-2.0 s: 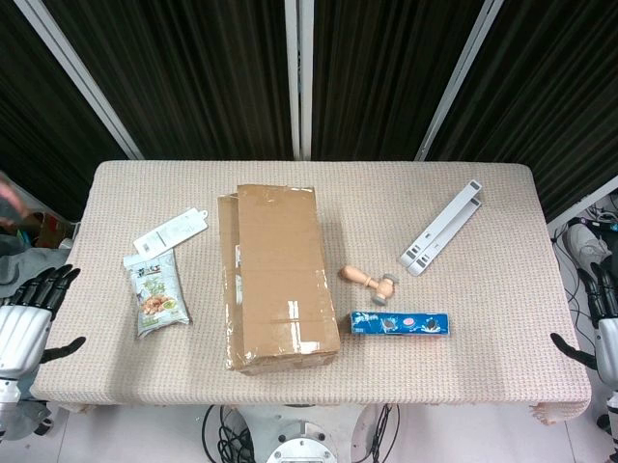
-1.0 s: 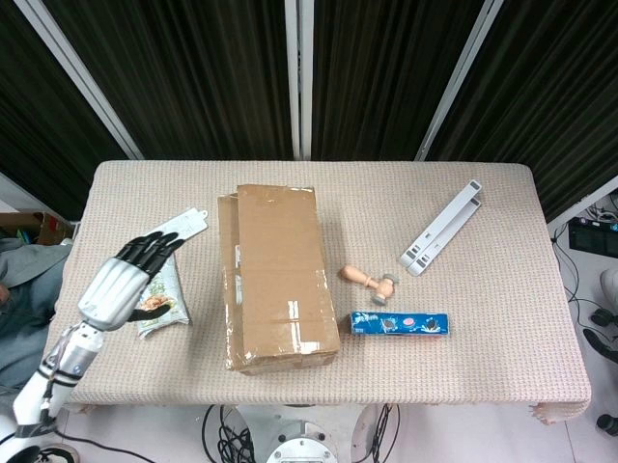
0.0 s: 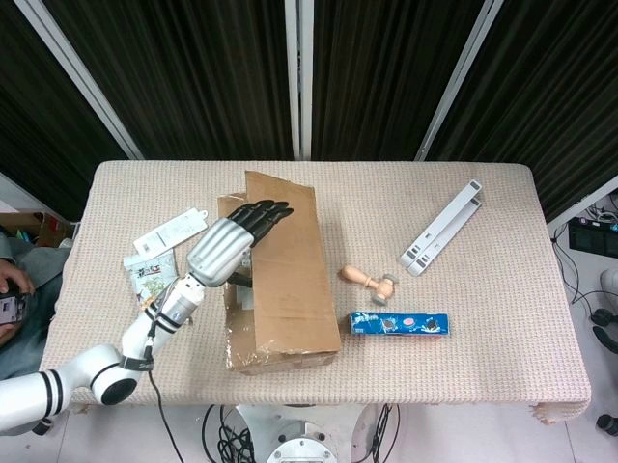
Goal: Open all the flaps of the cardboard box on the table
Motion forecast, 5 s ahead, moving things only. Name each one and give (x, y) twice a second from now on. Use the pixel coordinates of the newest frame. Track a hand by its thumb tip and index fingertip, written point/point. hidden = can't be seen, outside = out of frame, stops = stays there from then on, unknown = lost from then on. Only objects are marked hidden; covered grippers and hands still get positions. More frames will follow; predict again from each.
brown cardboard box: (280, 275) (301, 270) (301, 277) (301, 277) (301, 277) (300, 277) stops
left robot hand: (267, 285)/(293, 210) (338, 261)/(350, 179) (339, 251)/(352, 175) (176, 269)/(172, 199) (91, 313)/(70, 244) (65, 335)/(34, 265) (52, 338)/(16, 271) (45, 340)/(7, 273) (32, 339)/(1, 275) (37, 338)/(1, 272) (43, 338)/(5, 269)
right robot hand: (593, 328)/(616, 272) (598, 328)/(616, 272) (593, 326)/(616, 270) (504, 296)/(509, 229) (379, 278)/(346, 221) (312, 281)/(267, 234) (282, 285)/(235, 240) (234, 290)/(180, 246) (176, 308)/(113, 268) (204, 287)/(152, 240) (255, 274)/(231, 216)

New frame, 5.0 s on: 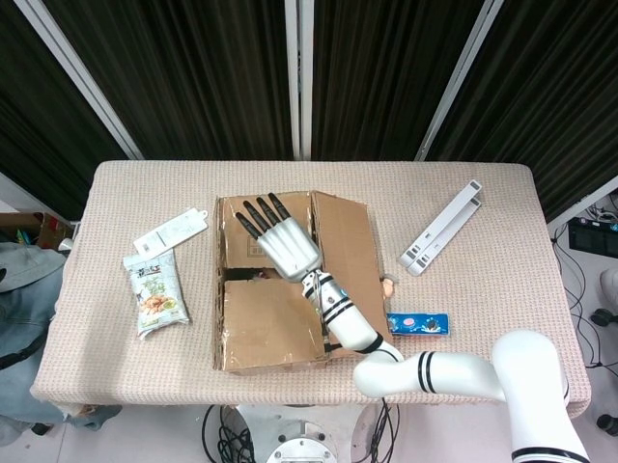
brown cardboard box: (296, 280) (296, 279) (296, 277) (294, 271) (291, 259) (291, 258) (294, 267) stops
left robot hand: (43, 338)/(5, 269) (48, 334)/(10, 266) (48, 334)/(9, 267) (44, 333)/(7, 266) (31, 328)/(0, 263) (38, 321)/(0, 256) (44, 321)/(5, 255) (59, 319)/(22, 250) (68, 318)/(32, 249) stops
right robot hand: (259, 273)/(237, 214) (257, 272)/(230, 215) (258, 255)/(232, 197) (245, 205)/(217, 152) (241, 157)/(225, 101) (245, 158)/(229, 106) (252, 168)/(229, 116) (235, 185)/(203, 141) (280, 238)/(251, 194) (293, 274)/(265, 237) (279, 290)/(248, 257)

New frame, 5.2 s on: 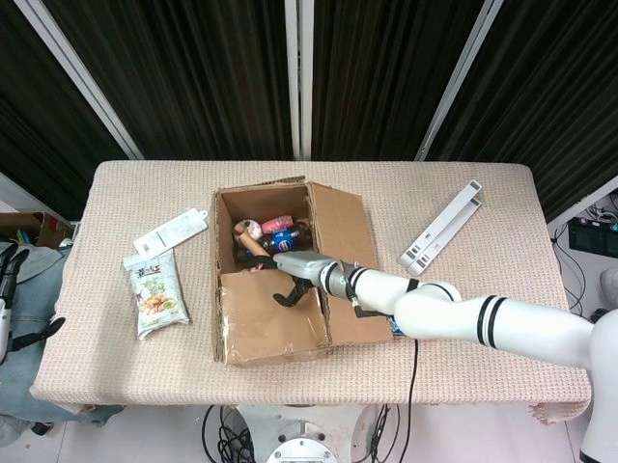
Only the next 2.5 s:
brown cardboard box: (295, 271) (295, 274) (295, 274) (295, 278) (295, 285) (295, 285)
left robot hand: (64, 319)/(29, 250) (71, 319)/(37, 249) (81, 318)/(51, 249) (86, 320)/(58, 251) (86, 325)/(62, 255) (85, 329)/(66, 259)
right robot hand: (274, 295)/(242, 264) (269, 294)/(237, 257) (286, 318)/(246, 272) (316, 354)/(267, 307) (405, 306)/(377, 251) (511, 259)/(510, 196)

